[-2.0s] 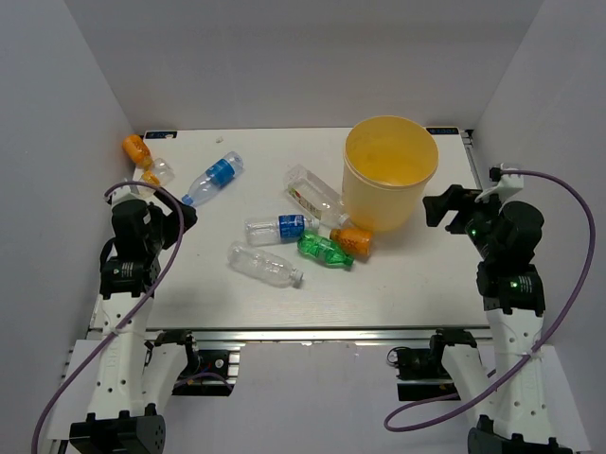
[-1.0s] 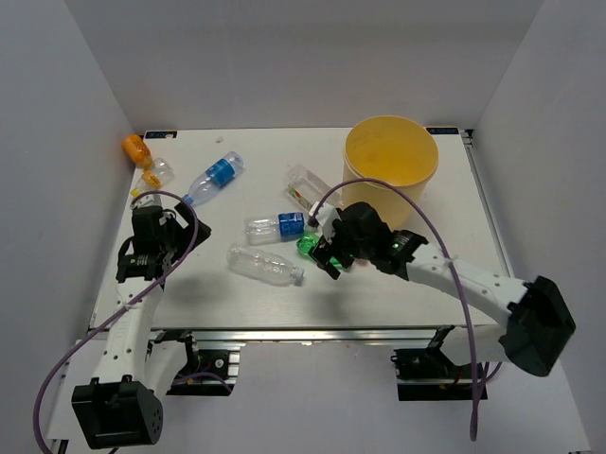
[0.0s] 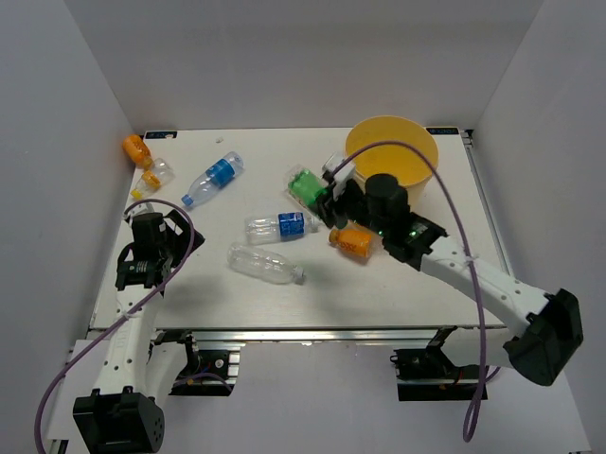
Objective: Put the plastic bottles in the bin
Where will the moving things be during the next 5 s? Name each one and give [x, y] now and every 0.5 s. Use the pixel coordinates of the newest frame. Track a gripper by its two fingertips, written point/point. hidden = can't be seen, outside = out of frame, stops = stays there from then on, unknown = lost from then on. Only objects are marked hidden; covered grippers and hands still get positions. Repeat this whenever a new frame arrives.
green bottle: [315, 195] [400, 128] hidden [383, 182] [383, 182] [382, 182] [380, 181] stops
small orange bottle: [351, 241] [351, 241] [351, 241] [351, 242] [347, 245] [321, 209] [350, 198] [378, 187] [394, 182] stops
clear unlabelled bottle: [264, 265] [264, 265] [264, 265] [264, 265] [264, 265] [264, 265] [264, 265] [264, 265] [271, 259] [312, 228] [352, 197]
robot's left gripper: [177, 256]/[200, 236] [185, 254]/[207, 233] [195, 245]/[218, 225] [195, 244]/[219, 225] [195, 247]/[219, 229] [196, 246]/[220, 227] [196, 245]/[220, 227] [188, 235]/[214, 217] [183, 240]/[210, 223] [182, 239]/[210, 221] [191, 225]/[217, 208]
robot's right gripper: [311, 203]/[323, 189] [381, 127]/[414, 122] [339, 184]/[361, 155] [325, 244]/[338, 218] [345, 257]/[357, 239] [318, 227]/[331, 206] [378, 134]/[413, 127] [295, 231]/[309, 203] [267, 283]/[278, 257] [262, 264]/[272, 246] [372, 131]/[404, 125]

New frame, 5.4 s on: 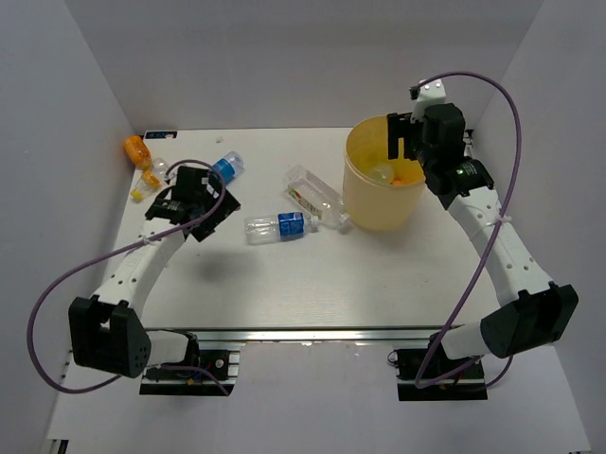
blue-label bottle with white cap: [280, 227] [280, 219] [280, 209] [273, 208] [274, 202] [275, 196] [332, 97] [367, 150] hidden hidden hidden
robot's left gripper: [216, 229]/[239, 208] [260, 249]/[276, 225] [259, 237]/[270, 211] [265, 206]/[285, 187] [252, 233]/[272, 218] [266, 196]/[286, 188] [325, 78]/[349, 76] [378, 113]/[410, 117] [236, 140]/[268, 128] [211, 198]/[240, 182] [208, 201]/[237, 185]
robot's right gripper: [394, 137]/[430, 131] [416, 132]/[455, 130] [407, 137]/[444, 134] [406, 138]/[442, 134] [403, 138]/[439, 133] [378, 171]/[408, 157] [415, 170]/[450, 174] [434, 173]/[470, 181] [406, 180]/[441, 179] [355, 199]/[383, 186] [304, 224]/[332, 219]

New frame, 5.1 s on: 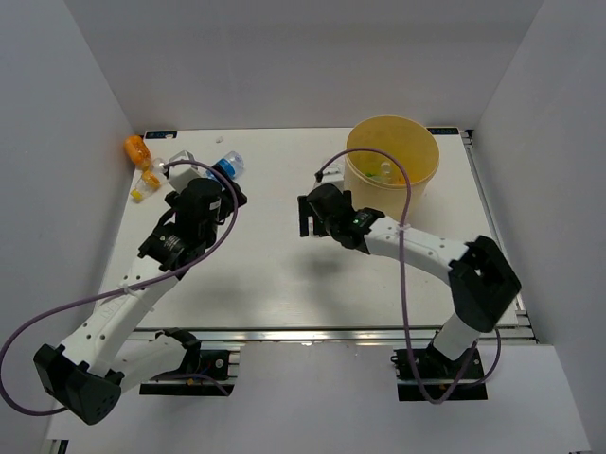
clear unlabelled bottle: [385, 176] [385, 176] [385, 176] [383, 175] [379, 174] [375, 173] stops
clear square bottle with fruit label: [326, 195] [319, 192] [312, 189] [321, 179] [354, 166] [387, 154] [396, 151] stops
blue-label bottle with blue cap: [214, 179] [214, 179] [214, 179] [214, 179] [214, 179] [214, 179] [213, 177] [210, 174] [219, 163] [249, 102] [305, 81]
robot's left gripper: [207, 202]/[236, 186] [196, 212]/[225, 195] [186, 217]/[215, 198] [187, 218]/[216, 199] [186, 218]/[215, 199] [190, 217]/[219, 200] [176, 183]/[205, 172] [191, 165]/[216, 174] [204, 182]/[218, 187] [213, 148]/[228, 147] [316, 77]/[332, 77]
robot's right gripper: [304, 223]/[332, 219] [301, 213]/[328, 218] [310, 219]/[323, 223] [291, 160]/[306, 156] [382, 153]/[409, 159] [382, 160]/[415, 162] [370, 180]/[401, 173] [374, 196]/[406, 188] [385, 195]/[418, 190] [429, 203]/[463, 215] [428, 217]/[460, 230]

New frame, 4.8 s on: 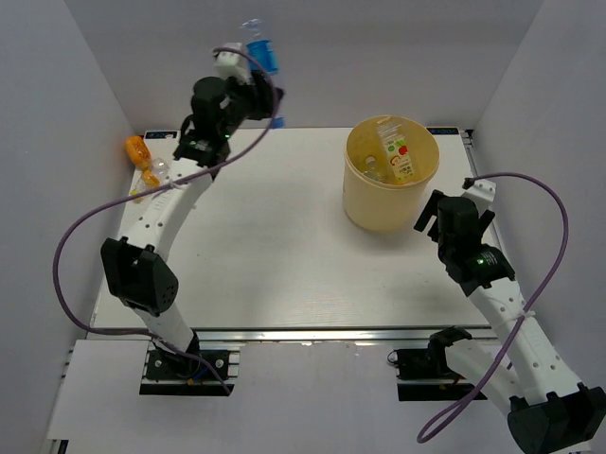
blue-label bottle with blue cap: [264, 71] [326, 99] [369, 134] [412, 169] stops
small clear bottle with yellow cap: [152, 179] [152, 179] [152, 179] [152, 179] hidden [152, 179] [153, 178] [155, 176] [236, 134] [339, 129] [389, 166]
robot's left gripper: [264, 90]/[281, 91] [359, 93]/[375, 94] [362, 122]/[392, 128] [248, 98]/[282, 99] [133, 145]/[166, 142] [133, 173]/[161, 170] [141, 178]/[166, 175] [152, 184]/[167, 180] [224, 123]/[243, 125] [350, 107]/[368, 112] [359, 128]/[389, 136]

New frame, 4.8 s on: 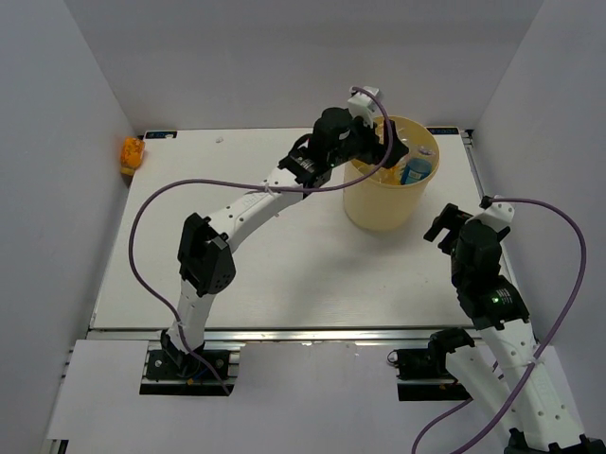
robot's left gripper: [379, 137]/[405, 147] [297, 109]/[331, 112] [186, 126]/[217, 118] [143, 147]/[169, 139] [124, 147]/[150, 140] [118, 151]/[142, 144] [126, 146]/[128, 145] [117, 159]/[144, 156] [117, 163]/[144, 163] [117, 165]/[136, 165] [117, 163]/[137, 161]
robot's right gripper: [437, 218]/[470, 231] [433, 217]/[465, 229] [430, 217]/[463, 229] [461, 204]/[496, 220] [471, 195]/[506, 214] [473, 187]/[508, 208] [472, 186]/[507, 206] [473, 180]/[510, 199] [468, 176]/[506, 192] [476, 167]/[515, 184] [467, 174]/[507, 187]

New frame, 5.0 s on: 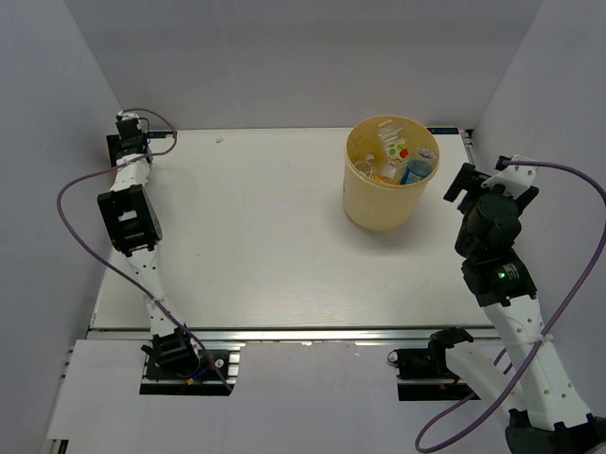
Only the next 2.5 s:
small orange bottle: hidden [346, 113] [361, 128] [385, 152] stops
robot's left gripper: [117, 163]/[137, 161] [280, 102]/[303, 104] [357, 128]/[386, 138] [337, 116]/[371, 123] [184, 192]/[212, 175] [171, 201]/[199, 180]
robot's right gripper: [467, 174]/[507, 187] [446, 189]/[482, 200] [435, 202]/[470, 210] [430, 204]/[465, 212] [431, 206]/[465, 215] [435, 204]/[469, 215]

